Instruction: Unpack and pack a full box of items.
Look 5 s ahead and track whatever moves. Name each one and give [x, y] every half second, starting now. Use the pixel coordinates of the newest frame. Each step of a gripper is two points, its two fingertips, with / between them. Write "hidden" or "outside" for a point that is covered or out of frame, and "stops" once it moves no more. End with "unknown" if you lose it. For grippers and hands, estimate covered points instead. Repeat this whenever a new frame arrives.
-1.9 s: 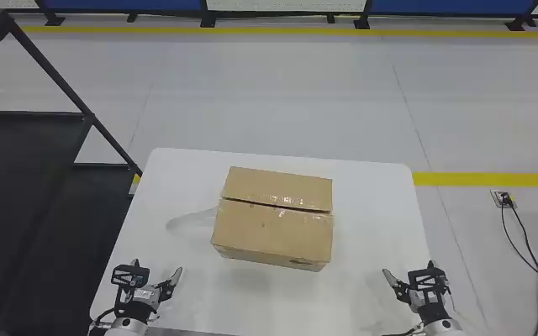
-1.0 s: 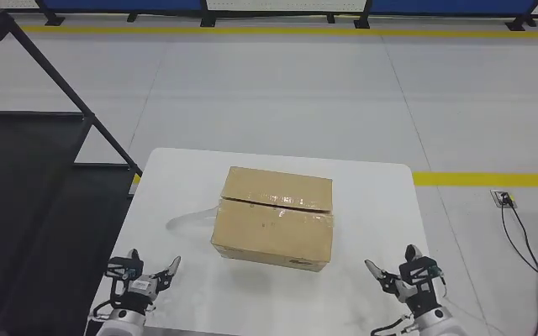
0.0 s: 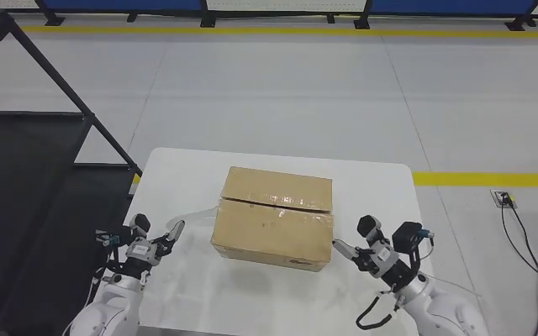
robot's left gripper: [139, 216]/[185, 223] [145, 205]/[187, 207] [157, 206]/[196, 208] [172, 210]/[214, 216] [180, 214]/[221, 223] [174, 215]/[216, 224] [168, 211]/[207, 222] [185, 224]/[221, 254] [195, 240]/[228, 275] [196, 241]/[229, 276] [200, 242]/[233, 278]
robot's right gripper: [332, 244]/[364, 218] [323, 228]/[346, 205] [327, 218]/[343, 203] [338, 217]/[344, 205] [335, 224]/[339, 210] [330, 228]/[330, 213] [336, 264]/[323, 233] [333, 313]/[316, 263] [341, 259]/[327, 245] [336, 227]/[324, 232] [319, 206]/[318, 223]

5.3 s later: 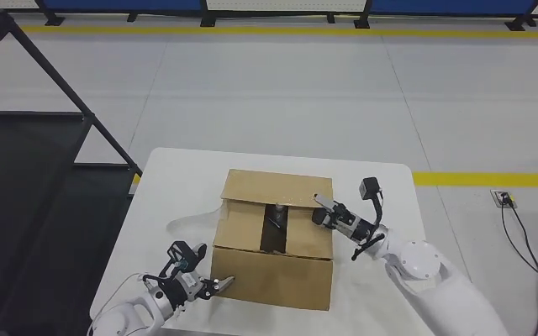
robot's left gripper: [202, 244]/[235, 281] [207, 248]/[239, 286] [207, 248]/[239, 286] [207, 248]/[240, 286] [208, 249]/[241, 288] [209, 250]/[242, 290] [172, 234]/[211, 253] [171, 230]/[206, 245] [169, 223]/[211, 233] [182, 224]/[222, 238] [180, 221]/[221, 232]
robot's right gripper: [316, 195]/[315, 212] [313, 163]/[320, 179] [310, 142]/[322, 160] [306, 138]/[319, 157] [297, 144]/[311, 164] [296, 144]/[307, 164] [288, 152]/[291, 169] [278, 162]/[284, 178] [261, 183]/[270, 197] [257, 199]/[273, 212] [256, 203]/[273, 215]

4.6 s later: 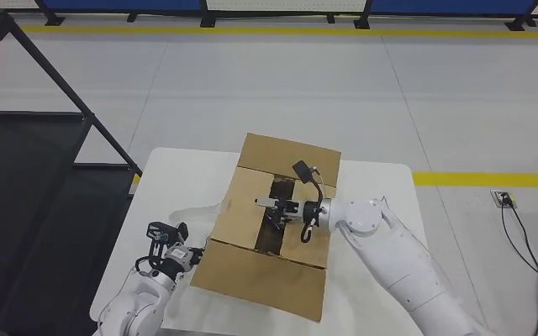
robot's left gripper: [181, 224]/[221, 239] [184, 221]/[226, 234] [191, 225]/[231, 244] [181, 225]/[222, 246] [194, 224]/[236, 255] [183, 216]/[226, 236] [159, 224]/[202, 235] [157, 231]/[200, 238] [146, 217]/[192, 225] [159, 188]/[211, 212] [248, 203]/[284, 234]
robot's right gripper: [256, 200]/[273, 213] [255, 204]/[272, 217] [261, 201]/[272, 217] [260, 191]/[263, 210] [236, 187]/[240, 204] [224, 191]/[226, 208] [248, 183]/[246, 199] [275, 179]/[265, 192] [286, 178]/[274, 189] [316, 183]/[300, 188] [366, 206]/[343, 201]

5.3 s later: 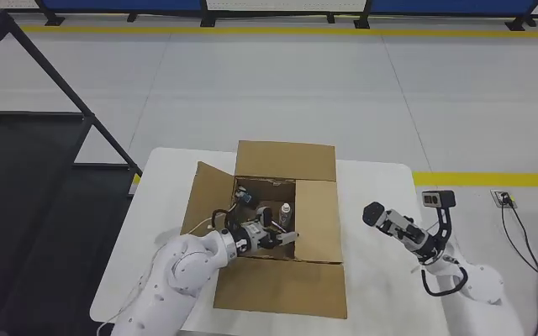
brown cardboard box: [283, 227] [283, 227] [283, 227] [283, 227] [287, 224] [292, 232] [297, 238] stops
small white-capped bottle: [285, 215] [285, 215] [285, 215] [285, 215] [288, 213] hidden hidden hidden [289, 228] stops
metal rod with black band: [290, 234] [290, 234] [290, 234] [290, 234] [291, 232] [296, 239] [300, 244] stops
robot's left gripper: [269, 211]/[299, 236] [291, 230]/[317, 250] [304, 220]/[329, 242] [328, 217]/[357, 251] [349, 221]/[381, 253] [352, 219]/[385, 249] [342, 213]/[374, 242] [323, 191]/[356, 236] [215, 190]/[263, 245] [173, 260]/[216, 327] [194, 275]/[236, 330]
robot's right gripper: [392, 213]/[365, 208] [410, 214]/[380, 211] [419, 212]/[386, 209] [442, 211]/[403, 208] [469, 215]/[425, 213] [474, 213]/[429, 213] [456, 207]/[415, 208] [462, 199]/[419, 197] [459, 194]/[418, 195] stops

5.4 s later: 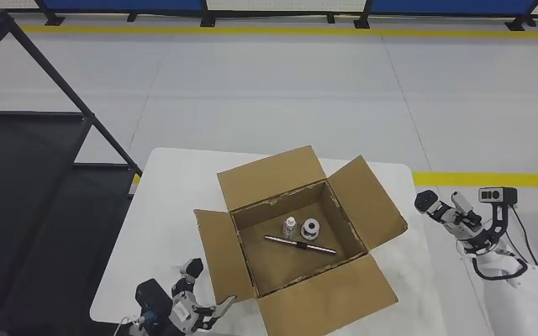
small white-capped bottle: [289, 228] [290, 224] [291, 221] [291, 221] [291, 221] [292, 218] stops
robot's left gripper: [194, 257]/[237, 298] [185, 242]/[228, 276] [170, 221]/[213, 250] [174, 233]/[213, 273] [182, 227]/[222, 261] [178, 209]/[215, 240] [177, 192]/[213, 222] [147, 199]/[189, 227] [129, 210]/[168, 240] [128, 215]/[166, 246] [117, 215]/[153, 244]
robot's right gripper: [459, 194]/[418, 195] [459, 194]/[418, 195] [460, 193]/[419, 195] [471, 195]/[425, 195] [492, 202]/[423, 194] [424, 214]/[387, 212] [404, 224]/[383, 226] [391, 224]/[378, 230] [331, 225]/[334, 206] [313, 224]/[323, 207] [270, 233]/[305, 208]

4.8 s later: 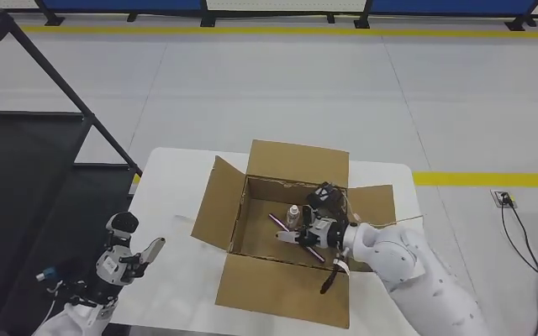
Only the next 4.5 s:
small white-capped bottle: [293, 217] [293, 217] [316, 210] [340, 204] [363, 201] [380, 210] [407, 205] [403, 208] [398, 209] [394, 209]
robot's left gripper: [124, 212]/[163, 242] [112, 219]/[147, 249] [117, 220]/[152, 249] [129, 216]/[164, 247] [142, 213]/[178, 245] [149, 211]/[185, 243] [154, 211]/[190, 243] [159, 210]/[196, 242] [156, 212]/[192, 243] [153, 214]/[189, 245]
robot's right gripper: [276, 237]/[305, 212] [271, 225]/[309, 203] [281, 218]/[300, 208] [285, 205]/[293, 200] [373, 195]/[384, 195] [379, 206]/[389, 207] [415, 197]/[425, 200] [396, 201]/[405, 204] [375, 197]/[385, 199] [385, 200]/[395, 202]

